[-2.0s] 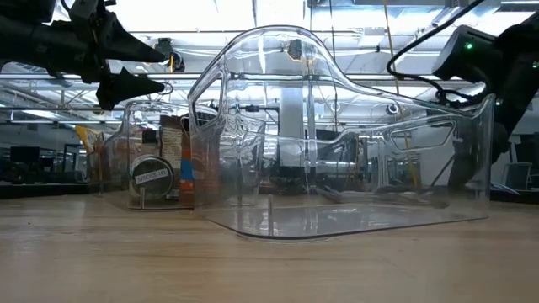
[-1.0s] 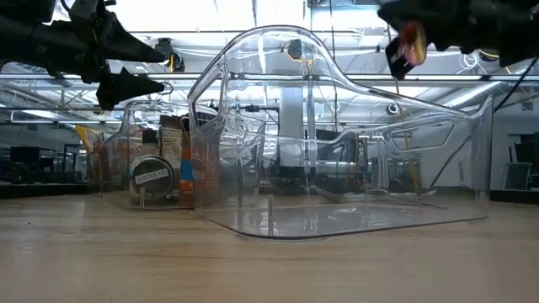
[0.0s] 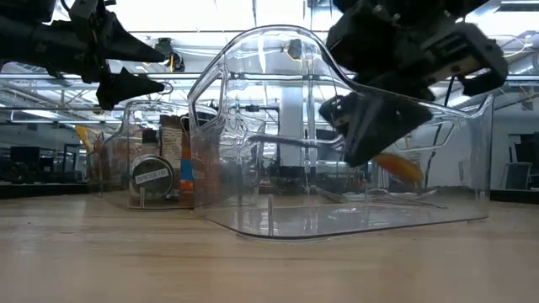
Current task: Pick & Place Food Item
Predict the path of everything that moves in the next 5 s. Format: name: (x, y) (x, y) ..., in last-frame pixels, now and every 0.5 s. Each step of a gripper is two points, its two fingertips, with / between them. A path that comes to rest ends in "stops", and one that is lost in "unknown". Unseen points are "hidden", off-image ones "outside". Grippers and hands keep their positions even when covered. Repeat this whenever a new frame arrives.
clear plastic bin: (339, 141) (335, 141) (317, 136) stops
iridescent copper spoon: (337, 155) (302, 165) (286, 139) (298, 155) (307, 186) (301, 203) (296, 204) stops
silver spoon: (403, 199) (403, 199) (403, 199) (403, 199) (403, 199) (403, 199) (403, 199) (403, 199) (403, 199) (403, 199) (403, 185)
robot's right gripper: (356, 144)/(356, 144) (328, 162)/(328, 162) (311, 132)/(310, 132) (316, 131)/(315, 131) (342, 165)/(341, 166) (347, 119)/(329, 125) (376, 60)/(368, 66) (396, 153)/(402, 157) (387, 192)/(396, 193) (391, 194)/(394, 194) (387, 181)/(387, 181)

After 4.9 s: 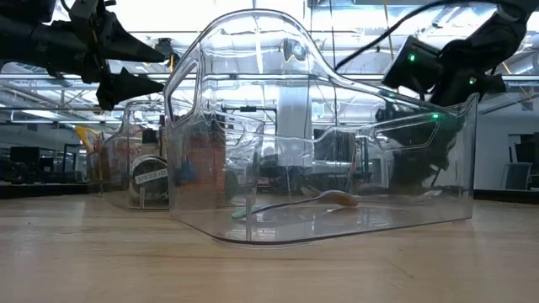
silver spoon: (404, 194) (399, 149) (352, 54) (368, 35) (384, 16) (354, 68) (352, 94) (339, 135) (321, 182) (310, 210) (310, 210)
robot's right gripper: (391, 189)/(391, 189) (369, 138)/(370, 138) (344, 58)/(344, 59) outside outside (330, 23)/(329, 24) (351, 86)/(349, 87) (357, 77)/(340, 90) outside/(345, 15) (361, 92)/(357, 95) (386, 163)/(381, 163)

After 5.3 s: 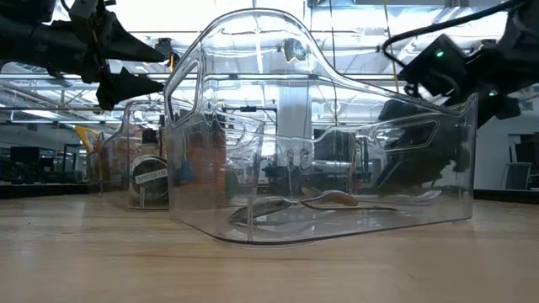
iridescent purple spoon: (371, 199) (371, 199) (371, 199) (368, 187) (355, 146) (356, 86) (369, 17) (334, 78) (318, 138) (318, 155) (317, 163)
robot's right gripper: (378, 180)/(373, 179) (373, 209)/(370, 207) (394, 225)/(394, 224) (373, 190)/(373, 190) (356, 140)/(356, 140) (344, 87)/(343, 87) outside (332, 42)/(332, 42) (324, 131)/(324, 131) (326, 141)/(326, 141) (321, 153)/(321, 153)

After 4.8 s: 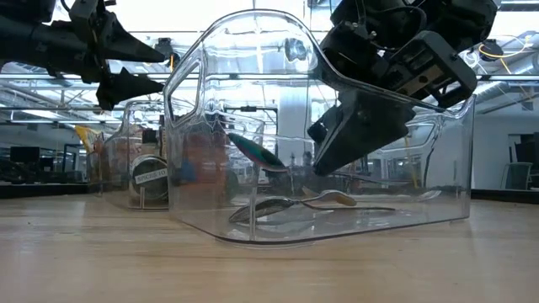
silver spoon: (310, 210) (310, 210) (301, 212) stops
iridescent purple spoon: (318, 165) (316, 159) (326, 195) (328, 202) stops
white-handled spoon: (399, 197) (399, 197) (399, 197) (399, 197) (399, 197) (399, 197) (396, 197) (398, 197) (407, 199) (408, 199) (402, 169)
robot's right gripper: (324, 154)/(324, 154) (320, 151)/(319, 151) (324, 133)/(313, 142) (366, 17)/(353, 31) (386, 124)/(384, 130) (400, 168)/(399, 168) (396, 193)/(392, 189) (390, 181)/(386, 178) (411, 199)/(407, 198) (421, 204)/(421, 204) (392, 171)/(392, 171)

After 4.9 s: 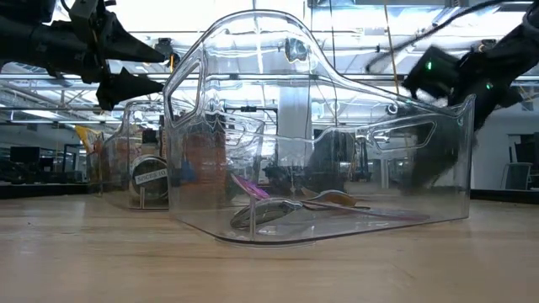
white-handled spoon: (408, 189) (377, 93) (367, 98) (356, 103) (345, 108) (338, 168) (338, 198) (340, 203) stops
robot's right gripper: (405, 188)/(404, 188) (359, 90)/(359, 91) (381, 12)/(381, 12) outside (352, 87)/(351, 87) (352, 139)/(350, 140) (335, 98)/(325, 107) (352, 5)/(343, 16) (350, 63)/(348, 66) (353, 99)/(354, 99) (341, 93)/(341, 93)

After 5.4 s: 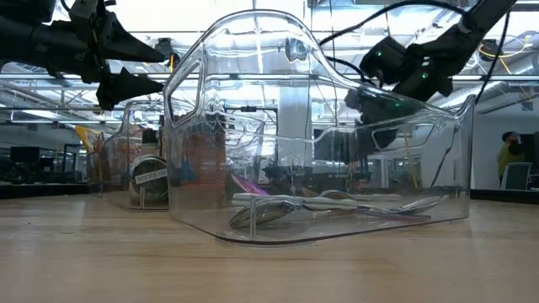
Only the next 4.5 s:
teal plastic spoon: (345, 194) (345, 194) (350, 194) (350, 194) (350, 194) (349, 194) (345, 182) (338, 137) (331, 48) (338, 82)
robot's right gripper: (343, 148)/(346, 150) (355, 186)/(355, 186) (380, 183)/(380, 186) (362, 160)/(363, 161) (359, 185)/(357, 185) (385, 208)/(384, 208) (375, 193)/(375, 193) (347, 142)/(347, 142) (332, 31)/(331, 32) (349, 79)/(347, 81)

